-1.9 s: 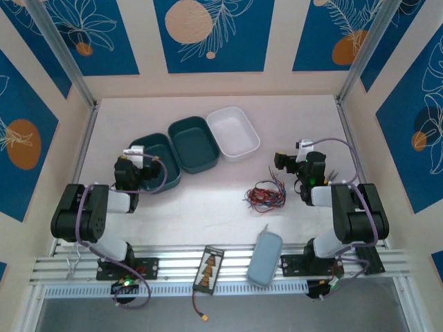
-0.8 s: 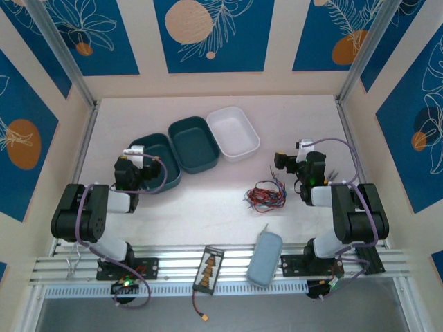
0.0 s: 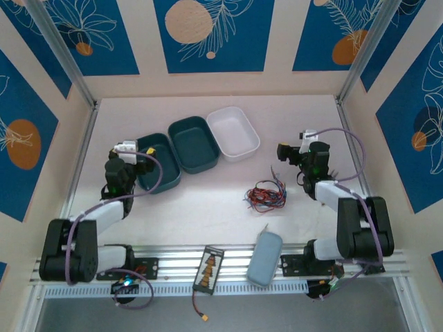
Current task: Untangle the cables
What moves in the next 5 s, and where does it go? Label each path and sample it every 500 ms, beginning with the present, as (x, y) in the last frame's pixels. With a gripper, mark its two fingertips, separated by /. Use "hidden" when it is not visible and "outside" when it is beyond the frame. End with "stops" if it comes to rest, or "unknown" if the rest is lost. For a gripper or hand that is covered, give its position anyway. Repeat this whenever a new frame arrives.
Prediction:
red wire: (268, 196) (268, 196) (268, 196) (268, 195) (268, 194) (268, 192) (266, 191) (264, 188) (264, 187) (265, 184) (273, 172)
red wire: (267, 197) (267, 197) (267, 197) (267, 197) (267, 196) (267, 194) (265, 193) (263, 191) (263, 190) (265, 189) (272, 180)
red wire: (264, 199) (264, 199) (264, 199) (264, 198) (264, 197) (264, 196) (263, 194) (260, 192) (261, 192) (261, 191) (266, 182)
tangled bundle of wires: (266, 196) (266, 196) (266, 196) (266, 195) (266, 195) (266, 194) (265, 193) (262, 191) (263, 190) (264, 189) (272, 182)
robot's left gripper: (124, 148)/(149, 150) (130, 142)/(156, 142) (191, 165)/(212, 176) (228, 174)/(247, 189) (248, 181)/(262, 193) (252, 184)/(259, 191) (247, 190)/(249, 192) (247, 183)/(248, 183) (247, 183)/(250, 184) (238, 184)/(245, 187) (241, 187)/(245, 189)
robot's right gripper: (284, 145)/(307, 145) (293, 150)/(317, 157) (284, 190)/(298, 198) (280, 202)/(291, 209) (283, 199)/(289, 204) (282, 192)/(282, 192) (282, 168)/(282, 168) (278, 182)/(287, 188) (269, 195)/(272, 197) (283, 183)/(283, 183) (293, 167)/(293, 167)

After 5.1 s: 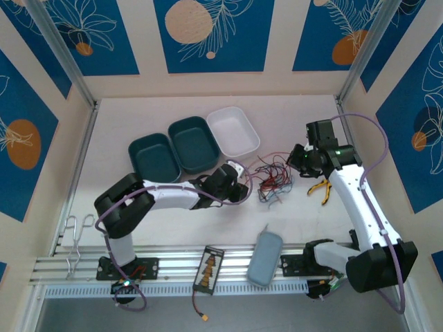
red wire: (275, 169) (276, 160) (278, 150) (281, 140) (262, 142) (252, 149) (243, 155) (241, 140) (244, 111) (239, 98) (231, 123)
red wire: (267, 180) (264, 176) (262, 179) (259, 182) stops
robot's left gripper: (241, 188)/(245, 189) (239, 188)/(245, 190) (233, 180)/(247, 186) (226, 163)/(247, 175) (206, 142)/(226, 155) (224, 128)/(234, 140) (242, 139)/(244, 142) (243, 133)/(243, 133) (244, 87)/(244, 87) (237, 72)/(237, 72) (235, 98)/(235, 98)
robot's right gripper: (294, 163)/(294, 163) (296, 154)/(297, 154) (305, 138)/(305, 139) (308, 127)/(308, 127) (283, 127)/(283, 127) (264, 133)/(264, 133) (256, 137)/(256, 137) (255, 141)/(269, 140) (288, 153)/(307, 158) (287, 158)/(313, 166) (287, 158)/(313, 168)

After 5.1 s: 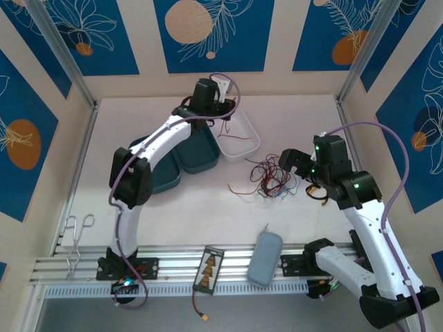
red wire: (229, 129) (232, 131) (231, 138) stops
red wire: (274, 174) (274, 174) (274, 174) (274, 174) (274, 174) (274, 174) (274, 174) (274, 173) (275, 173) (276, 165) (278, 158)
robot's left gripper: (233, 105)/(233, 105) (237, 118)/(237, 118) (244, 133)/(244, 133) (242, 142)/(247, 145) (236, 135)/(251, 143) (216, 132)/(238, 139) (196, 159)/(216, 165) (193, 170)/(213, 173) stops
robot's right gripper: (286, 158)/(312, 168) (283, 158)/(308, 168) (283, 158)/(308, 169) (283, 160)/(308, 170) (284, 162)/(309, 173) (282, 169)/(303, 177) (279, 165)/(298, 165) (277, 156)/(292, 154) (279, 155)/(283, 154) (285, 148)/(285, 148) (296, 139)/(296, 139)

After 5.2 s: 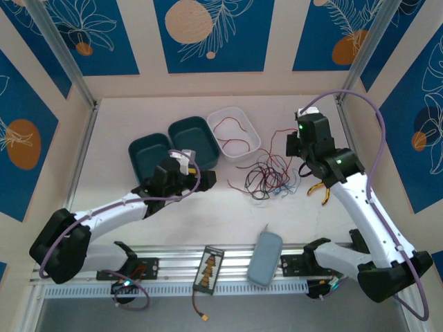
red wire: (278, 155) (276, 146) (274, 138) (259, 124) (242, 119) (233, 129) (228, 134) stops
robot's left gripper: (195, 171)/(214, 173) (197, 173)/(215, 174) (194, 171)/(213, 172) (165, 166)/(187, 166) (157, 172)/(181, 172) (156, 173)/(181, 173) (157, 174)/(181, 174) (159, 175)/(183, 176) (161, 176)/(184, 177) (162, 175)/(186, 177) (166, 175)/(189, 176)
robot's right gripper: (299, 136)/(299, 136) (302, 120)/(302, 120) (301, 107)/(302, 107) (275, 92)/(276, 92) (262, 84)/(263, 84) (254, 108)/(254, 108) (246, 126)/(246, 126) (243, 132)/(243, 132) (239, 134)/(246, 130) (241, 130)/(257, 125) (260, 153)/(279, 153)

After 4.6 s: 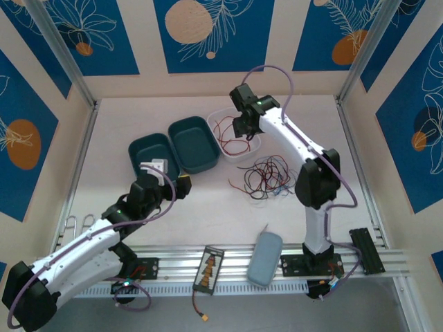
red wire: (257, 182) (257, 182) (257, 182) (256, 181) (255, 179) (255, 177) (257, 174) (258, 172) (263, 169) (262, 155) (272, 145)
tangled bundle of wires: (270, 178) (270, 178) (270, 178) (270, 178) (270, 178) (267, 180) (261, 183) (258, 185) (264, 189) (258, 185) (259, 187)
robot's left gripper: (163, 175)/(186, 176) (167, 175)/(190, 176) (170, 177)/(192, 175) (167, 174)/(190, 171) (168, 175)/(190, 171) (179, 170)/(200, 172) (200, 164)/(217, 173) (234, 154)/(245, 169) (255, 159)/(261, 171) (260, 161)/(266, 170) (261, 165)/(266, 173)
robot's right gripper: (243, 131)/(261, 127) (258, 158)/(277, 158) (235, 179)/(251, 177) (227, 180)/(239, 178) (231, 180)/(231, 180) (236, 162)/(236, 162) (251, 145)/(251, 145) (259, 134)/(259, 134) (262, 131)/(262, 131) (272, 114)/(272, 114) (288, 103)/(288, 103)

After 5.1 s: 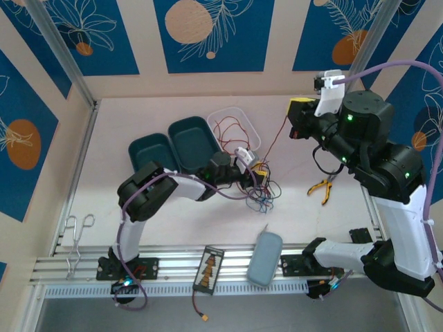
red wire: (273, 142) (303, 139) (304, 146) (287, 138) (269, 130) (256, 118) (246, 112) (238, 120) (229, 127) (234, 134) (235, 136)
robot's left gripper: (261, 166)/(266, 174) (259, 168)/(265, 178) (254, 165)/(265, 181) (255, 163)/(264, 180) (220, 163)/(237, 182) (175, 165)/(200, 177) (167, 168)/(192, 178) (167, 169)/(193, 180) (169, 170)/(194, 181) (172, 170)/(197, 182) (173, 170)/(198, 182)
robot's right gripper: (293, 101)/(293, 101) (319, 85)/(319, 85) (330, 83)/(330, 83) (308, 82)/(308, 82) (276, 66)/(276, 66) (260, 44)/(260, 44) (248, 51)/(248, 51) (235, 63)/(235, 63) (225, 87)/(225, 87) (236, 110)/(236, 110) (235, 121)/(235, 121)

